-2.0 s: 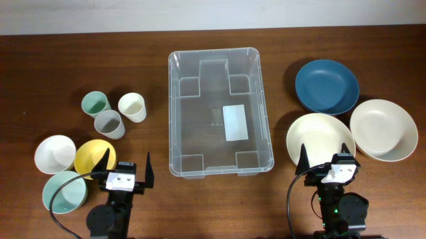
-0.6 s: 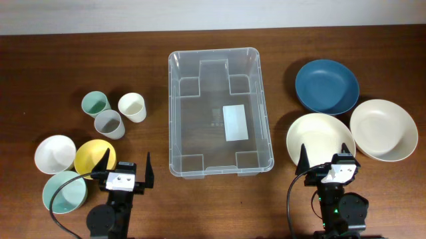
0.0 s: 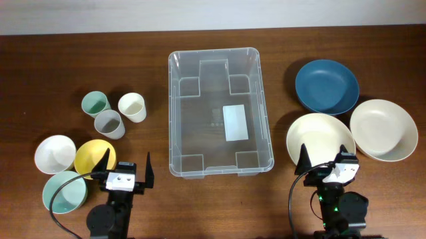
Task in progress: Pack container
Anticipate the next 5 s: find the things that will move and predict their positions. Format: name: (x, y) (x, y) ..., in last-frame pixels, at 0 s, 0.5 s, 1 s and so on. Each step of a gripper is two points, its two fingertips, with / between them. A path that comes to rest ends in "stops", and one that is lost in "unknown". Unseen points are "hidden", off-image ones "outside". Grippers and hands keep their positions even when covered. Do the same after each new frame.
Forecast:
large beige bowl: (383, 130) (383, 130) (383, 130) (383, 130) (383, 130) (383, 130) (363, 122) (312, 103) (262, 83) (219, 79) (222, 97)
large cream bowl: (321, 145) (321, 145) (321, 145) (321, 145) (321, 145) (321, 145) (319, 146) (315, 148) (311, 150) stops
robot's right gripper: (304, 145)/(338, 147) (310, 133)/(347, 138) (376, 107)/(408, 128) (396, 126)/(411, 154) (382, 140)/(395, 167) (383, 149)/(389, 165) (385, 158)/(385, 158) (409, 144)/(409, 144) (327, 82)/(327, 82) (245, 79)/(245, 79) (246, 72)/(259, 69)

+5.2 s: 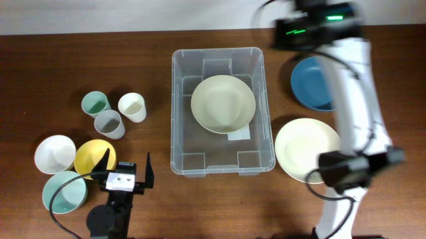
large blue bowl: (322, 84) (322, 84) (320, 86) (316, 86) (255, 78) (224, 91) (223, 102) stops
large cream bowl: (310, 151) (310, 151) (310, 151) (310, 151) (310, 151) (310, 151) (310, 151) (310, 151) (310, 151) (308, 146) (273, 110)
robot's right gripper: (287, 35)/(311, 37) (349, 89)/(367, 102) (337, 104)/(345, 110) (335, 104)/(335, 104) (303, 55)/(303, 55) (247, 84)/(248, 84) (337, 46)/(362, 55) (376, 119)/(397, 142) (331, 149)/(350, 174) (329, 161)/(331, 163) (358, 109)/(358, 109)

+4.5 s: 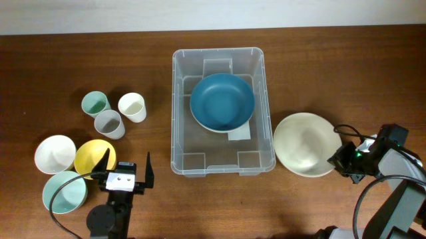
large cream bowl: (308, 145) (270, 107) (239, 84) (224, 100) (224, 99) (223, 97) (222, 95) stops
robot's left gripper: (110, 149)/(148, 152) (110, 149)/(148, 152) (110, 149)/(148, 152) (110, 149)/(148, 152) (110, 149)/(148, 152) (110, 149)/(148, 152) (110, 149)/(148, 152) (110, 149)/(148, 152) (110, 149)/(148, 152) (105, 150)/(144, 151) (72, 109)/(117, 106)
robot's right gripper: (330, 161)/(331, 162) (356, 103)/(356, 103) (260, 85)/(260, 85) (253, 83)/(266, 81) (270, 98)/(270, 98) (244, 131)/(244, 131) (235, 133)/(235, 133) (236, 126)/(236, 126) (334, 82)/(373, 93) (339, 102)/(373, 118) (337, 103)/(371, 119)

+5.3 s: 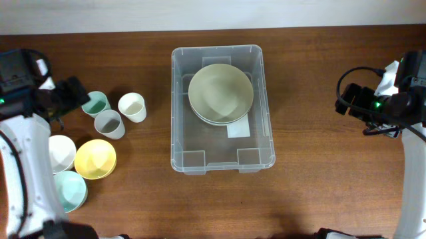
green cup: (97, 105) (97, 105) (99, 101) (99, 90) (150, 64) (246, 118) (247, 136) (248, 143) stops
robot's left gripper: (47, 112)/(82, 93) (57, 105)/(80, 90) (87, 107)/(104, 98) (93, 98)/(93, 98) (135, 62)/(135, 62) (239, 116)/(240, 116) (234, 139)/(234, 139) (232, 145)/(241, 144) (192, 97)/(222, 95) (68, 132)/(97, 106) (87, 140)/(112, 123)

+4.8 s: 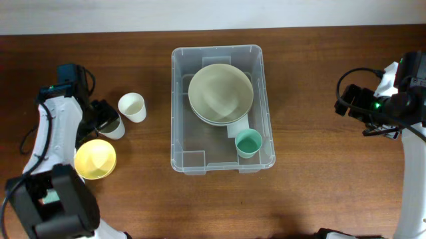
grey cup: (110, 124) (110, 124) (111, 105) (175, 89) (248, 129) (239, 144) (246, 140) stops
cream cup: (132, 108) (132, 108) (132, 108) (132, 108) (132, 108) (132, 108) (132, 108) (133, 110) (147, 98) (202, 95) (256, 126)
robot's left gripper: (84, 141)/(111, 122) (92, 132)/(101, 125) (84, 106)/(84, 106) (177, 91)/(177, 91) (238, 123)/(238, 123) (229, 128)/(243, 134) (132, 88)/(151, 84) (110, 112)/(128, 104) (125, 111)/(126, 111) (201, 92)/(202, 92) (245, 127)/(246, 127)
robot's right gripper: (337, 104)/(371, 121) (337, 104)/(371, 121) (337, 104)/(371, 121) (337, 104)/(371, 121) (366, 111)/(396, 136) stops

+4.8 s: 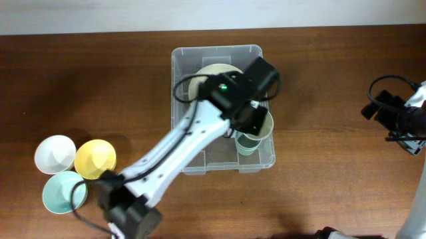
cream cup: (258, 124) (253, 130) (249, 135) stops
small yellow bowl: (95, 159) (95, 159) (95, 159) (95, 159) (95, 159) (97, 160) (100, 161) (144, 123) (194, 130) (202, 142) (209, 145)
robot's left gripper: (246, 122)/(247, 122) (241, 126)/(243, 127) (219, 121)/(233, 125) (65, 126)/(81, 113) (107, 162)/(121, 150) (113, 156)/(116, 154) (117, 150)/(117, 150) (166, 102)/(166, 102) (217, 135)/(217, 135) (214, 140)/(221, 142) (99, 108)/(120, 98)

